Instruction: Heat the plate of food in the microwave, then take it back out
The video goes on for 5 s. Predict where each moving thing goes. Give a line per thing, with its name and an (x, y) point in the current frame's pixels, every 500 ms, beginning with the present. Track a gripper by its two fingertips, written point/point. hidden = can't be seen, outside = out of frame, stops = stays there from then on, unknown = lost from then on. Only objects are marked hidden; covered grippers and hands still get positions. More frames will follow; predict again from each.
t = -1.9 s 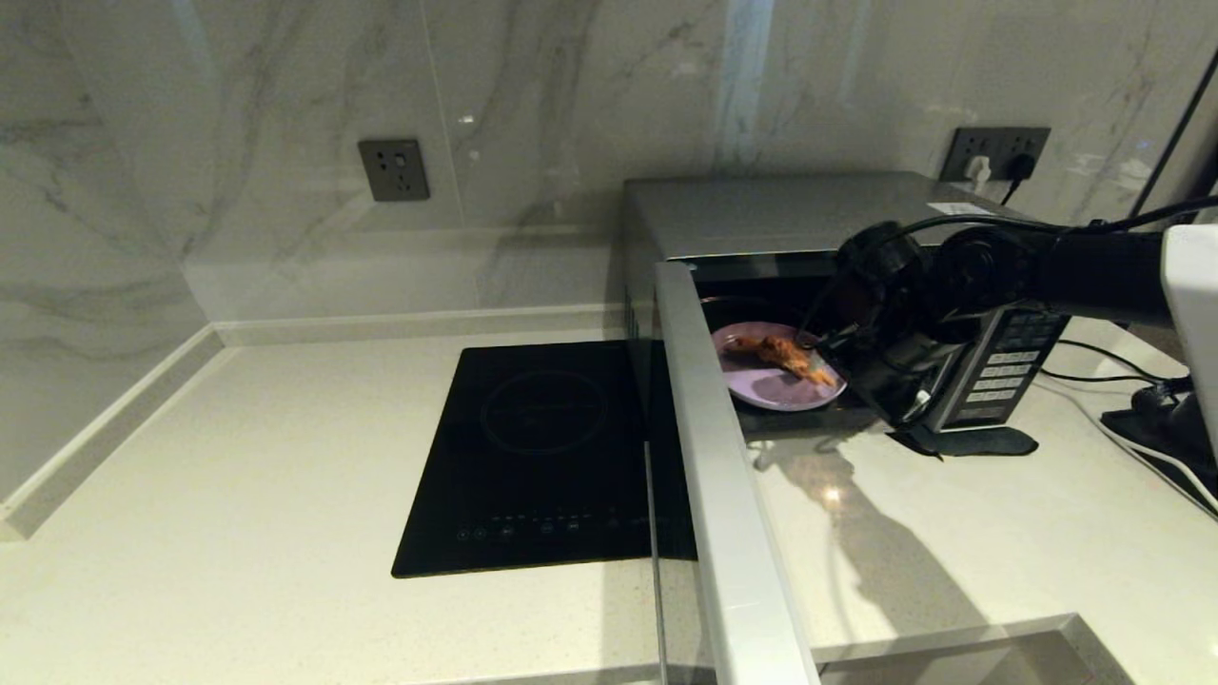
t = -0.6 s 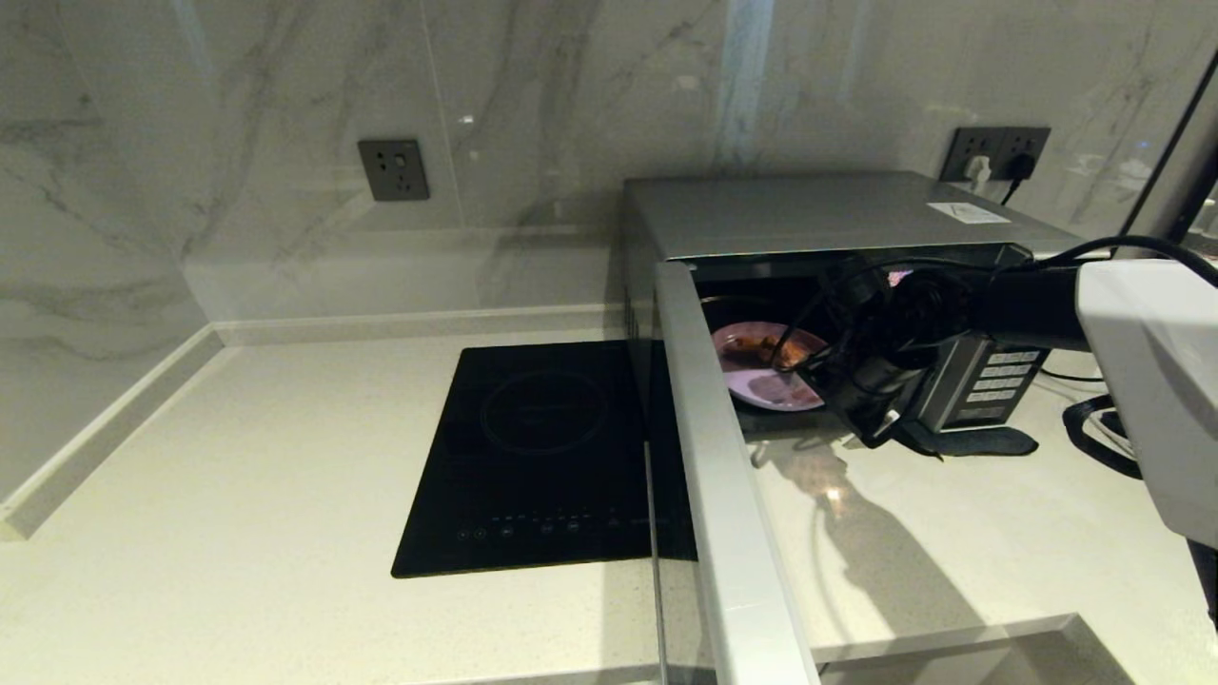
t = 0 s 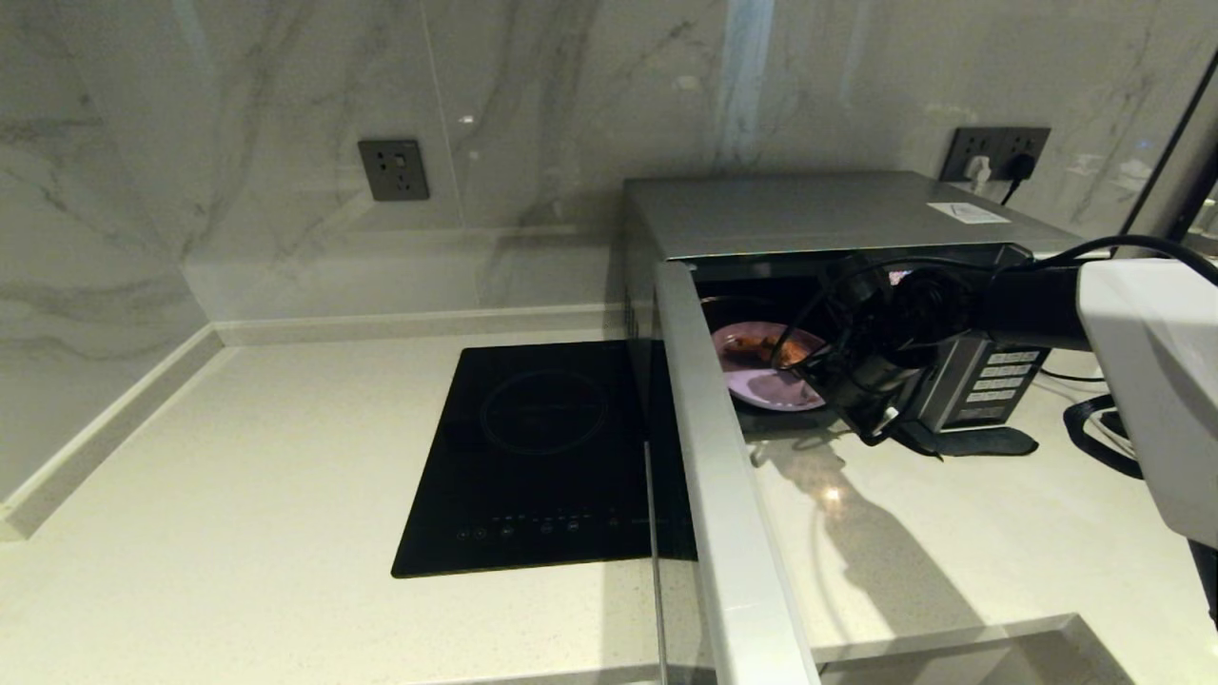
purple plate with fried chicken and fries: (776, 365) (773, 371) (775, 371) (783, 368) (828, 384) (896, 404) (1017, 418) (1139, 431) (1189, 481) (1176, 530) (1179, 534)
robot's right gripper: (814, 402)/(838, 428) (826, 405)/(828, 408) (832, 401)/(834, 403) (845, 394)/(847, 397) (884, 413)/(887, 416) (988, 446)/(991, 450) (1160, 455)/(1163, 459) outside outside outside outside

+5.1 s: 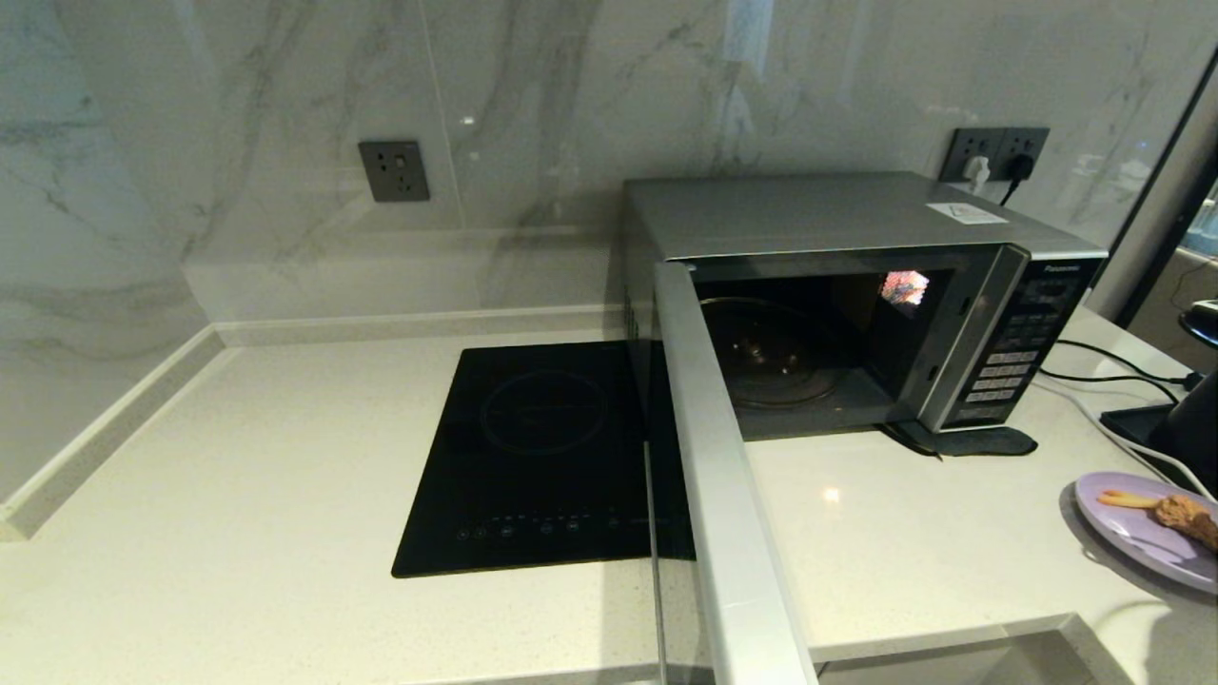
silver microwave door with dark window: (695, 514) (695, 514) (695, 514) (695, 514) (695, 514) (695, 514) (695, 514) (695, 514) (702, 514) (756, 514) (811, 514)
robot's right gripper: outside outside outside outside (1216, 214)/outside (1011, 129)/(1012, 132) (849, 184)/(851, 188) (685, 334)/(688, 336) (651, 438)/(655, 439) (694, 467)/(697, 468) (781, 448)/(784, 449)

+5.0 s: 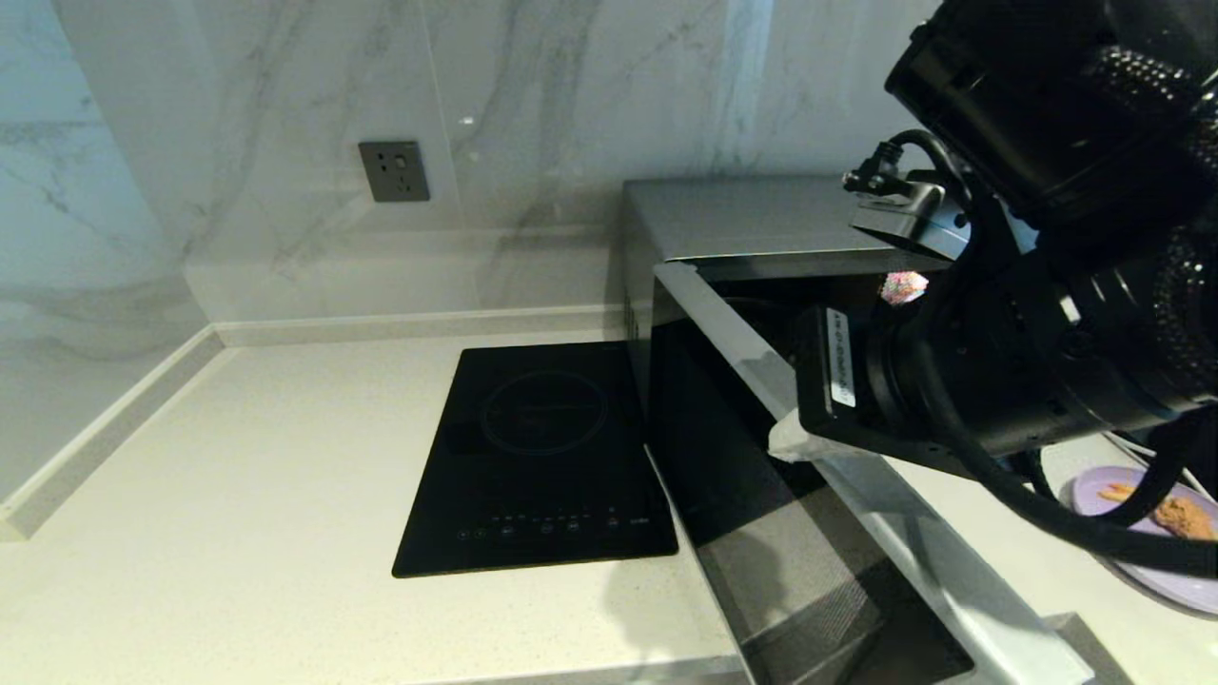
silver microwave door with dark window: (811, 514) (852, 487) (876, 461) (889, 427) (860, 378) (844, 361) stops
robot's right gripper: (781, 448)/(784, 449) (829, 436)/(832, 437) (888, 412)/(891, 413) (932, 380)/(935, 381) (943, 332)/(945, 333) (923, 290)/(925, 292) (910, 294)/(912, 295) (910, 288)/(912, 289) (949, 291)/(951, 292) (1037, 343)/(1040, 345) (1163, 354)/(1165, 355)

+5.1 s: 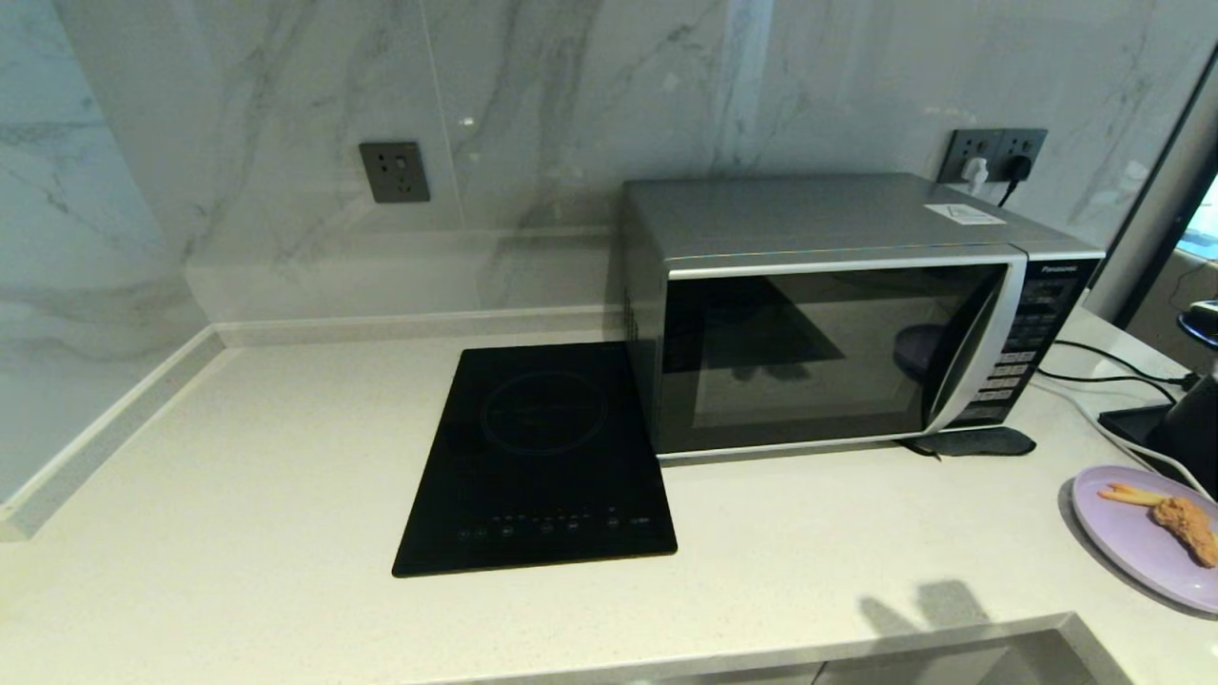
robot's right gripper: (1216, 362)/(1216, 364) outside outside outside outside outside outside outside stops

